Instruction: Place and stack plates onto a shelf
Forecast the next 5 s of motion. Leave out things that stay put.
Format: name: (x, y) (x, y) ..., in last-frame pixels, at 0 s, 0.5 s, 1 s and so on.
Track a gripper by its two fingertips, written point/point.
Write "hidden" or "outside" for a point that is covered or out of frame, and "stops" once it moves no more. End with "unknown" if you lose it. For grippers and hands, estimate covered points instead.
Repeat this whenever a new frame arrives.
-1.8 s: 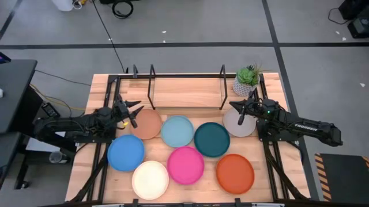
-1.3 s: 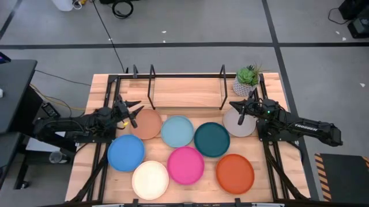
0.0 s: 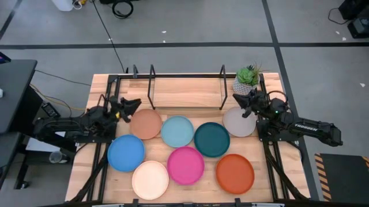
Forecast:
dark teal plate: (212, 140) (212, 140) (212, 140) (212, 140) (212, 140) (212, 140) (212, 140) (212, 140) (207, 131) (196, 113) (186, 96)
robot's left gripper: (141, 100)/(141, 102) (138, 96)/(137, 97) (136, 93)/(134, 93) (118, 86)/(114, 88) (132, 87)/(130, 90) (149, 93)/(149, 96) (149, 93)/(149, 96) (149, 93)/(150, 96) (150, 94)/(150, 97) (149, 93)/(150, 96) (157, 96)/(159, 99)
robot's right gripper: (233, 94)/(233, 94) (236, 91)/(236, 91) (223, 99)/(223, 99) (211, 114)/(211, 114) (204, 120)/(205, 119) (203, 122)/(203, 120) (205, 129)/(204, 122) (205, 128)/(204, 124) (205, 127)/(205, 127) (206, 114)/(206, 114) (198, 87)/(198, 87)

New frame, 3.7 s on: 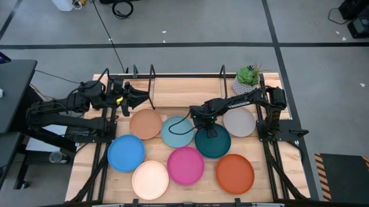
dark teal plate: (213, 141) (202, 124) (192, 106) (180, 91) (172, 91) stops
light blue plate: (178, 132) (178, 132) (178, 132) (178, 132) (178, 132) (178, 132) (178, 132) (178, 132) (178, 132) (182, 133) (188, 129)
magenta plate: (186, 166) (185, 166) (184, 167) (184, 168) (184, 168) (184, 168) (184, 168) (184, 168) (184, 168) (186, 174) (189, 181)
robot's left gripper: (150, 94)/(150, 97) (150, 94)/(150, 97) (150, 92)/(151, 95) (158, 97)/(159, 100) (155, 96)/(156, 99) stops
robot's right gripper: (205, 129)/(205, 126) (206, 125)/(206, 125) (204, 106)/(204, 106) (191, 82)/(191, 82) (183, 83)/(183, 83) (181, 85)/(183, 85) (186, 80)/(187, 78) (188, 118)/(189, 115) (192, 128)/(194, 126) (192, 129)/(194, 127) (198, 118)/(198, 118)

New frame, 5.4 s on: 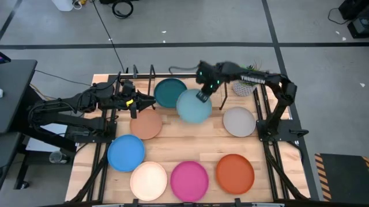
light blue plate: (194, 106) (202, 99) (206, 93) (205, 88) stops
robot's left gripper: (155, 98)/(156, 101) (155, 98)/(156, 101) (155, 99)/(156, 102) (155, 101)/(156, 104) (155, 102)/(156, 105) (155, 102)/(156, 105) (155, 103)/(156, 106) (155, 103)/(156, 106) (150, 95)/(150, 98) (147, 99)/(146, 102) (147, 99)/(146, 102)
robot's right gripper: (203, 94)/(203, 94) (203, 79)/(203, 79) (203, 78)/(203, 77) (202, 72)/(202, 68) (200, 91)/(199, 87) (201, 103)/(200, 99) (204, 101)/(204, 97) (198, 134)/(198, 130) (196, 156)/(196, 151) (190, 161)/(191, 157) (193, 163)/(194, 158)

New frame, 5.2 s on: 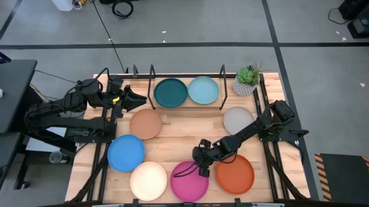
magenta plate: (189, 181) (197, 163) (197, 165) (192, 159) (183, 129) (175, 99) (171, 91) (170, 95) stops
robot's left gripper: (147, 99)/(146, 102) (147, 98)/(146, 101) (147, 98)/(146, 101) (147, 98)/(146, 101) (147, 93)/(147, 96) (143, 80)/(144, 83) (143, 80)/(144, 83) (144, 82)/(144, 84) (142, 81)/(141, 84) (127, 71)/(124, 75) (130, 74)/(126, 77)
robot's right gripper: (195, 164)/(195, 159) (199, 150)/(200, 147) (197, 149)/(198, 147) (196, 148)/(196, 148) (194, 122)/(194, 122) (185, 84)/(185, 84) (180, 80)/(180, 79) (181, 78)/(182, 76) (170, 112)/(169, 109) (160, 137)/(158, 131) (154, 139)/(152, 133)

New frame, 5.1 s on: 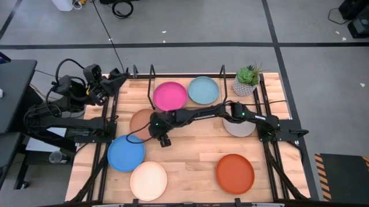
salmon plate: (146, 124) (153, 125) (166, 124) (174, 116) (187, 98) (198, 89) (202, 89) stops
robot's left gripper: (130, 74)/(126, 78) (130, 76)/(127, 79) (130, 76)/(127, 79) (139, 82)/(137, 85) (139, 82)/(137, 85) (139, 82)/(137, 85) (142, 85)/(141, 88) (134, 93)/(138, 94) (144, 97)/(149, 97) (148, 96)/(152, 99) (151, 96)/(155, 101)
robot's right gripper: (154, 139)/(153, 133) (161, 137)/(160, 136) (171, 143)/(170, 142) (177, 135)/(177, 134) (187, 109)/(187, 108) (194, 102)/(194, 101) (198, 105)/(198, 104) (195, 100)/(197, 97) (194, 95)/(196, 92) (194, 101)/(195, 97) (193, 100)/(195, 96)

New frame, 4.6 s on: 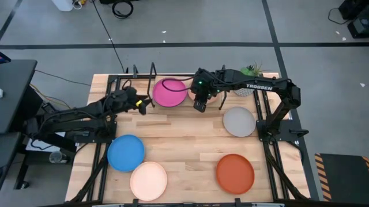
robot's left gripper: (149, 96)/(152, 99) (151, 97)/(155, 101) (146, 98)/(151, 102) (151, 94)/(155, 99) (156, 102)/(158, 106) (154, 102)/(157, 107) (151, 98)/(155, 106) (145, 102)/(149, 111) (139, 94)/(142, 103) (139, 82)/(140, 87) (143, 95)/(140, 102)
robot's right gripper: (194, 101)/(196, 97) (193, 100)/(195, 96) (193, 100)/(194, 96) (191, 99)/(192, 95) (194, 100)/(195, 97) (202, 106)/(203, 102) (203, 106)/(204, 102) (203, 107)/(204, 102) (188, 116)/(188, 112) (176, 137)/(175, 132) (200, 163)/(199, 159)

